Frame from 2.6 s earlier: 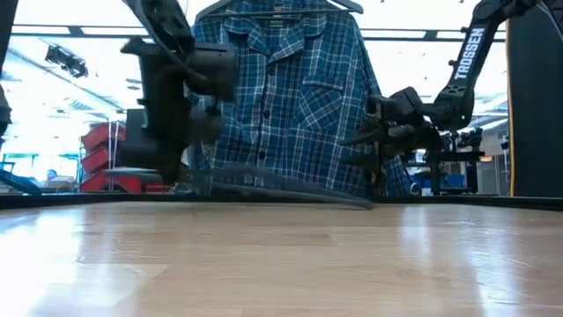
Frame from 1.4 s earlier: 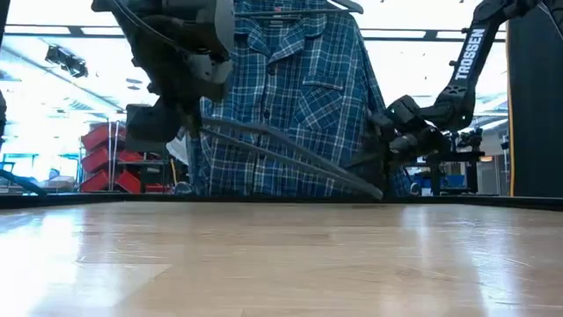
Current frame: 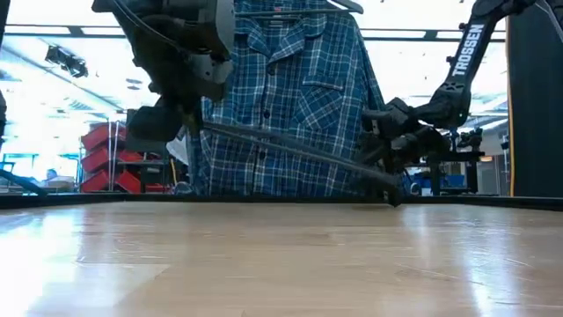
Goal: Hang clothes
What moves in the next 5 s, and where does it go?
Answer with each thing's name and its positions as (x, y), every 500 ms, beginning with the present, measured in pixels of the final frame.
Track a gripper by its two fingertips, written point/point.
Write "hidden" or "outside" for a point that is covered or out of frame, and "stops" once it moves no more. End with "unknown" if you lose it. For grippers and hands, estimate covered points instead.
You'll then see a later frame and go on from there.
grey clothes hanger: (268, 144) (267, 149) (267, 154) (268, 153) (253, 174) (237, 195) (230, 203) (230, 203) (226, 203) (224, 199) (249, 179)
left gripper: (194, 138)/(199, 135) (194, 138)/(199, 135) (194, 138)/(199, 135) (193, 139)/(198, 136) (181, 158)/(188, 156) (170, 177)/(177, 176) (165, 199)/(173, 196) (158, 200)/(165, 198) (150, 204)/(156, 203) (151, 202)/(156, 202) (177, 173)/(182, 172)
right gripper: (354, 163)/(356, 193) (351, 166)/(357, 193) (348, 170)/(358, 194) (361, 158)/(365, 182) (360, 158)/(364, 173) (360, 158)/(363, 165) (361, 136)/(362, 140) (383, 99)/(382, 104) (396, 88)/(393, 96) (397, 92)/(396, 104) (396, 127)/(399, 148)

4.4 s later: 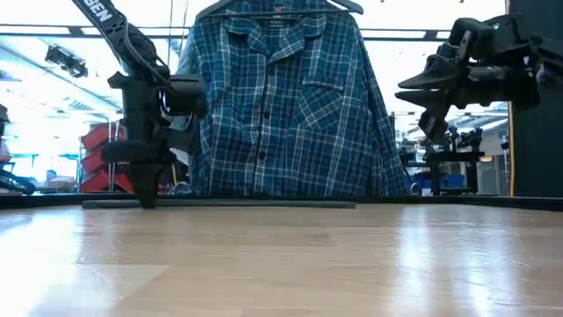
grey clothes hanger: (219, 203) (244, 183) (270, 163) (267, 177) (251, 202) (250, 203) (246, 203) (255, 203) (276, 191) (291, 168) (292, 150)
left gripper: (146, 208)/(151, 208) (172, 179)/(177, 178) (197, 150)/(203, 148) (208, 135)/(214, 133) (203, 159)/(209, 157) (193, 202)/(201, 200) (187, 208)/(193, 207) (187, 208)/(193, 207) (203, 188)/(209, 187) (220, 160)/(226, 158) (226, 141)/(231, 140)
right gripper: (398, 85)/(395, 95) (396, 120)/(398, 139) (395, 156)/(401, 184) (373, 161)/(378, 191) (365, 153)/(366, 186) (366, 148)/(368, 180) (365, 147)/(367, 180) (368, 143)/(369, 176) (367, 151)/(370, 183) (364, 158)/(369, 185) (364, 160)/(369, 182)

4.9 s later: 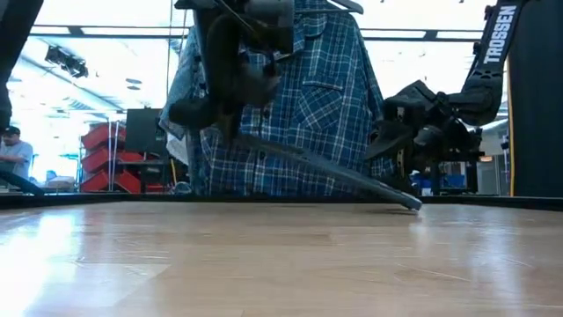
grey clothes hanger: (293, 156) (290, 129) (278, 107) (270, 75) (270, 26) (274, 9) (275, 1) (276, 10) (278, 10) stops
left gripper: (226, 145)/(231, 144) (223, 126)/(229, 124) (215, 116)/(221, 115) (215, 99)/(220, 98) (250, 64)/(255, 62) outside outside (259, 5)/(265, 4) (257, 13)/(263, 11) (253, 15)/(262, 13) (248, 7)/(260, 5)
right gripper: (362, 159)/(369, 185) (371, 160)/(371, 169) (361, 131)/(361, 139) (348, 94)/(349, 99) (344, 25)/(346, 31) (348, 7)/(350, 11) outside (327, 5)/(329, 11) (329, 6)/(330, 13) (334, 6)/(337, 20) (355, 30)/(357, 38)

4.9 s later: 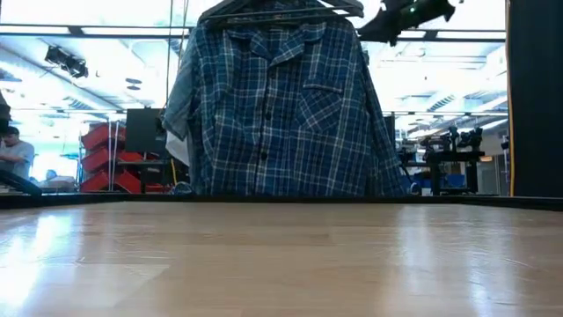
left gripper: (248, 6)/(260, 4) (243, 10)/(254, 8) (238, 16)/(248, 13) (234, 40)/(242, 36) (230, 55)/(236, 50) (229, 50)/(236, 45) (235, 52)/(242, 46) (240, 58)/(247, 50) (230, 80)/(240, 55) (241, 96)/(257, 73) (256, 79)/(268, 53)
right gripper: (355, 31)/(357, 39) (353, 21)/(357, 29) (352, 14)/(357, 22) (362, 35)/(366, 42) (368, 49)/(371, 55) (364, 48)/(367, 55) (363, 55)/(366, 62) (363, 63)/(366, 71) (360, 110)/(364, 118) (350, 141)/(361, 148) (348, 102)/(355, 120)

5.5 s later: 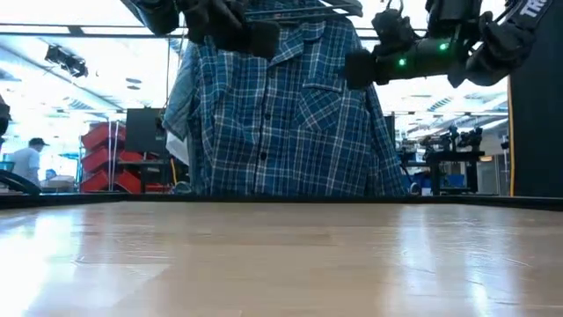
left gripper: (269, 60)/(278, 29) (273, 60)/(282, 31) (275, 59)/(284, 31) (275, 64)/(285, 37) (267, 83)/(283, 58) (265, 80)/(280, 57) (265, 73)/(277, 53) (259, 43)/(271, 27) (254, 33)/(266, 22) (252, 47)/(264, 39) (248, 60)/(258, 54)
right gripper: (346, 55)/(349, 88) (344, 86)/(354, 117) (345, 76)/(349, 107) (340, 66)/(340, 98) (315, 75)/(316, 107) (308, 81)/(311, 114) (307, 81)/(309, 116) (319, 34)/(306, 73) (325, 12)/(307, 55) (324, 21)/(309, 64) (322, 25)/(308, 68)

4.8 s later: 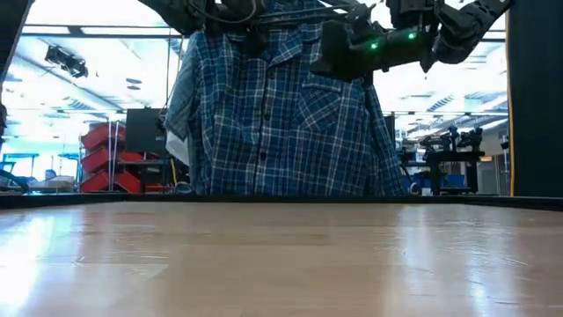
grey clothes hanger: (280, 8) (278, 8) (277, 8) (275, 8) (277, 8) (280, 7) (292, 25) (278, 108) (251, 166) (229, 184) (208, 202)
left gripper: (252, 55)/(263, 47) (246, 62)/(256, 57) (245, 62)/(255, 57) (246, 60)/(255, 55) (245, 51)/(253, 48) (244, 39)/(252, 36) (234, 48)/(242, 46) (208, 112)/(215, 110) (206, 119)/(213, 117) (225, 70)/(233, 67) (243, 22)/(253, 18)
right gripper: (323, 25)/(310, 68) (322, 24)/(308, 68) (322, 23)/(309, 68) (322, 23)/(309, 68) (325, 23)/(311, 68) (335, 10)/(326, 51) (356, 2)/(352, 27) outside outside outside (347, 14)/(350, 21)

